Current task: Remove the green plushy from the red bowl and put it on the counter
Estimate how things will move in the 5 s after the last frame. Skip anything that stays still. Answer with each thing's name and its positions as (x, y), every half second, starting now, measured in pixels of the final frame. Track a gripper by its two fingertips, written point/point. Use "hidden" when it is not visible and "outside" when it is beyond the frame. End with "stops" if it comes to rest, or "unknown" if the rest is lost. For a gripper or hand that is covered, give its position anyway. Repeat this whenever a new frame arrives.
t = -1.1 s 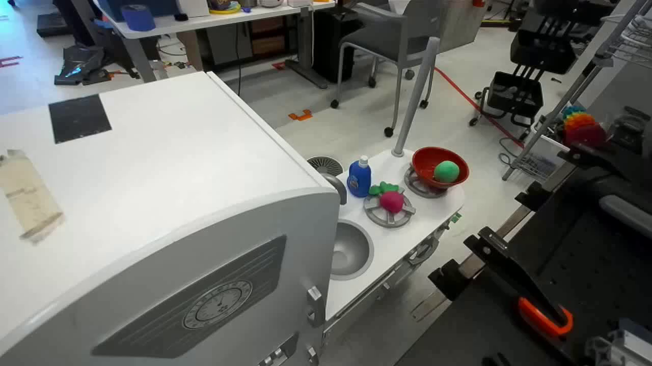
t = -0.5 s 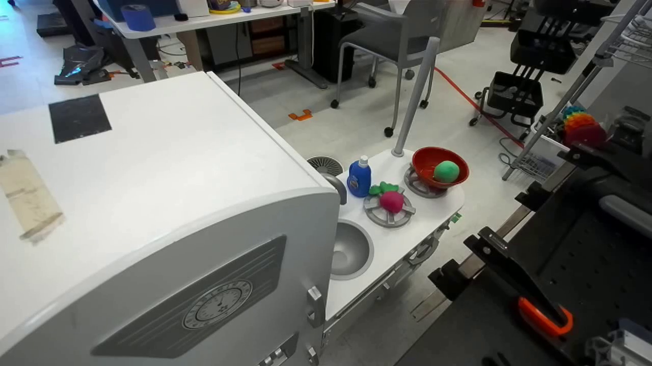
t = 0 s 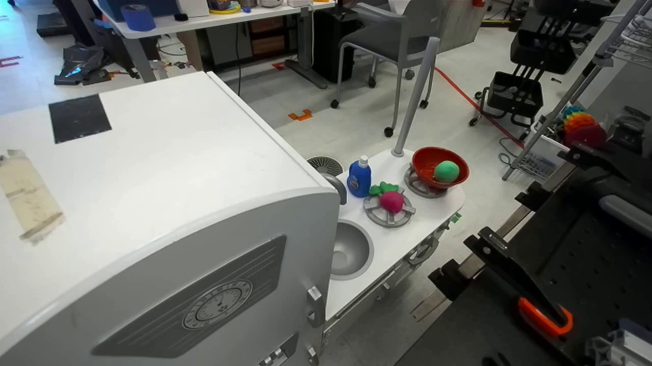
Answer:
green plush ball: (446, 172) (446, 172) (446, 172) (446, 172) (446, 172) (446, 172) (446, 172) (446, 172) (444, 171) (435, 168) (434, 159)
gripper: outside outside outside (466, 39)/(432, 44) (442, 111)/(413, 114) (458, 137)/(430, 143) (463, 148)/(436, 154) (462, 163)/(435, 169) (453, 170)/(438, 174) (440, 168)/(434, 170) (439, 156)/(434, 159)

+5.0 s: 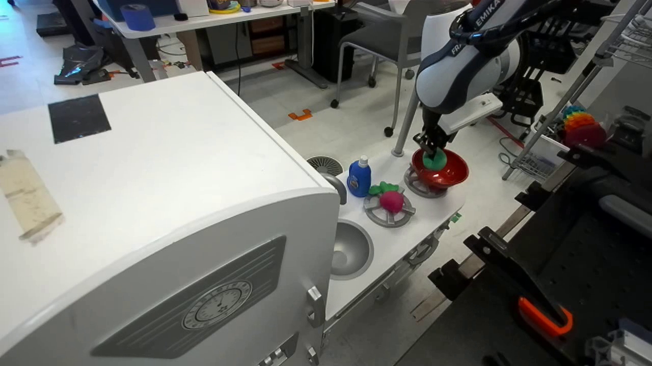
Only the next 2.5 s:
green plush ball: (434, 159) (442, 172) (449, 185) (447, 196) (437, 205) (435, 206)
gripper: (439, 156)/(434, 159) (456, 165)/(451, 168) (458, 185)/(454, 189) (447, 188)/(443, 192) (439, 203)/(435, 206) (438, 200)/(429, 209)

